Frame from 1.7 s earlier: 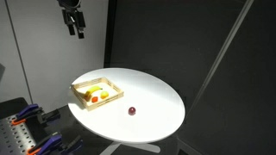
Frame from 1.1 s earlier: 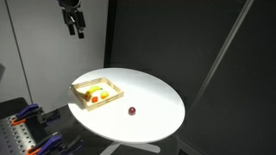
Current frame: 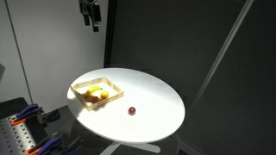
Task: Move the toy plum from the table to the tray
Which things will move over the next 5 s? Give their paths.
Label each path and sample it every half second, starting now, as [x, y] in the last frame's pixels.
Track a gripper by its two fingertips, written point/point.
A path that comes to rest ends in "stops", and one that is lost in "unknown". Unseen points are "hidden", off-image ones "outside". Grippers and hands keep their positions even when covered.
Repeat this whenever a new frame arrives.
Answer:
gripper: [96, 32]/[88, 26] [105, 38]/[97, 32] [116, 47]/[107, 41] [125, 52]/[116, 46] [126, 52]/[117, 46] [126, 53]/[117, 47] [129, 60]/[120, 54] [133, 69]/[125, 62] [136, 78]/[128, 71] [138, 85]/[130, 78] [139, 91]/[131, 84]

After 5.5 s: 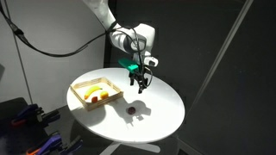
gripper: [140, 93]/[132, 85] [139, 93]/[132, 86] [138, 99]/[131, 92] [140, 103]/[132, 96] [140, 106]/[133, 99] [141, 108]/[133, 101] [141, 110]/[134, 103] [140, 112]/[132, 105] [138, 114]/[132, 108] [137, 114]/[133, 109] [138, 110]/[134, 106]

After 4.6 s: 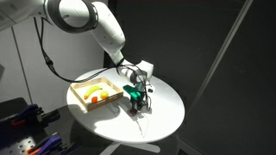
dark red toy plum: [133, 112] [134, 107] [133, 101] [128, 95] [121, 92] [114, 90] [109, 89] [107, 90] [108, 90] [106, 90] [103, 90]
gripper: [137, 113]/[133, 109] [138, 108]/[134, 105] [138, 102]/[134, 98] [132, 96]/[128, 93] [124, 93]/[120, 90] [118, 91]/[113, 89] [113, 89]/[108, 87] [111, 89]/[106, 87] [111, 89]/[107, 86] [114, 89]/[106, 85] [116, 89]/[108, 85]

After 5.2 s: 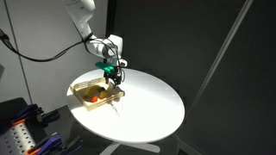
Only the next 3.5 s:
gripper: [115, 89]/[107, 84] [115, 87]/[107, 82] [113, 83]/[106, 78] [112, 79]/[103, 73] [111, 75]/[102, 69] [108, 72]/[99, 66] [106, 70]/[98, 64] [106, 70]/[98, 64]

